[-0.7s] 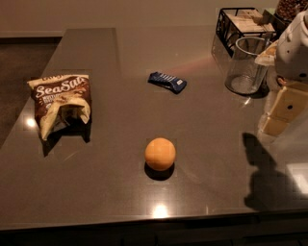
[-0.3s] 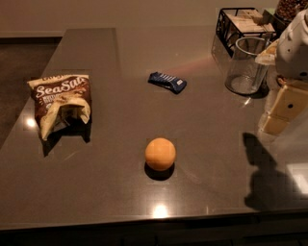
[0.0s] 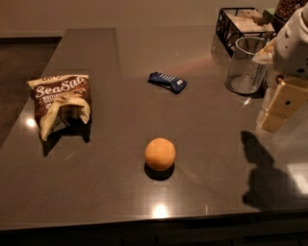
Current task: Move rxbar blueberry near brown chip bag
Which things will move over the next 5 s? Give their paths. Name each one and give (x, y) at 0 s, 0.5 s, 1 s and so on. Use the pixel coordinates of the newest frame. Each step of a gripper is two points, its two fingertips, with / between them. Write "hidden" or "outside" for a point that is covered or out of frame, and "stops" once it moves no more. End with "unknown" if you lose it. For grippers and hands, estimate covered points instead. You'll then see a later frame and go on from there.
blue snack bar: (167, 82) (167, 82) (167, 82) (167, 82) (167, 82) (167, 82) (167, 82) (167, 83) (160, 81) (145, 81) (122, 87)
robot gripper: (263, 137)/(266, 102) (227, 113)/(233, 84) (192, 101)/(202, 75) (165, 97)/(177, 73) (152, 101)/(167, 75) (154, 99)/(168, 76) (157, 97)/(170, 77) (161, 91)/(168, 79) (155, 86)/(159, 79) (140, 86)/(145, 79) (118, 94)/(122, 86)

